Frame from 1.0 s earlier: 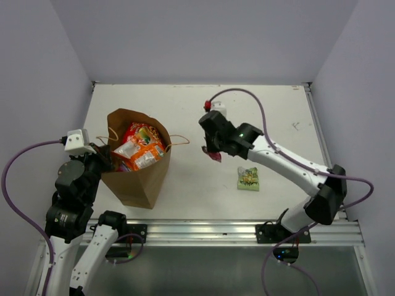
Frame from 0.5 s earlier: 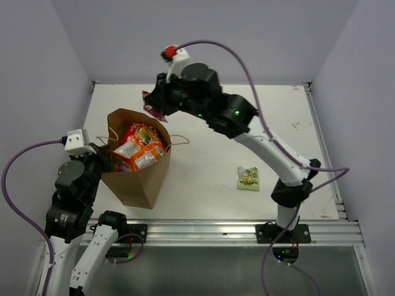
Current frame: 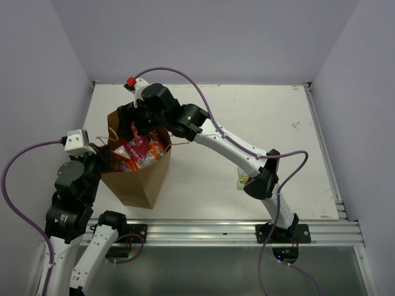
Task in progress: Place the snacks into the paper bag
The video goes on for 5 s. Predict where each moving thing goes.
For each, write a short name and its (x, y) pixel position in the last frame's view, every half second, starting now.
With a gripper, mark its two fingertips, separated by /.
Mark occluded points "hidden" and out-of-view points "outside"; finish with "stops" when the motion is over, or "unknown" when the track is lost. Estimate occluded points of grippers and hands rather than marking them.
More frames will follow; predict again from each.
green snack packet: (248, 179) (248, 179) (248, 179) (248, 178) (249, 177) (217, 115) (143, 113) (123, 133) hidden (123, 137) (123, 137)
robot's right gripper: (118, 134)/(134, 125) (183, 129)/(205, 120) (233, 178)/(252, 176) (234, 176)/(252, 177) (245, 175)/(245, 175) (223, 109)/(224, 109) (142, 116)/(142, 116) (122, 133)/(122, 133) (122, 137)/(142, 125) (174, 99)/(199, 87) (154, 146)/(173, 137)

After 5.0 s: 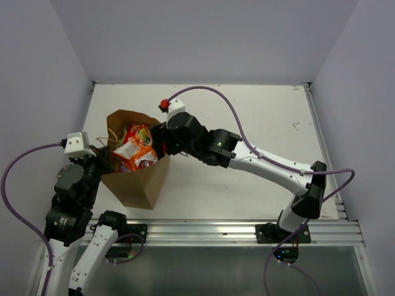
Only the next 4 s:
green snack packet: (123, 137) (127, 137) (148, 136) (178, 132) stops
brown paper bag: (137, 158) (140, 158) (161, 155) (192, 145) (197, 144) (199, 144) stops
orange snack packet: (139, 154) (144, 154) (165, 151) (198, 140) (200, 140) (202, 140) stops
red snack packet: (143, 137) (146, 137) (168, 134) (199, 124) stops
robot's left gripper: (107, 146)/(107, 146) (111, 146)/(111, 146) (130, 142)/(130, 142) (150, 132)/(150, 132) (181, 134)/(181, 134) (176, 127)/(177, 128) (161, 103)/(175, 106) (86, 118)/(111, 112) (100, 137)/(124, 133)
robot's right gripper: (154, 145)/(172, 137) (167, 140)/(167, 140) (192, 137)/(192, 137) (230, 123)/(230, 123) (227, 120)/(227, 120) (218, 120)/(233, 117) (227, 103)/(253, 98) (279, 118)/(309, 122) (284, 143)/(310, 149)

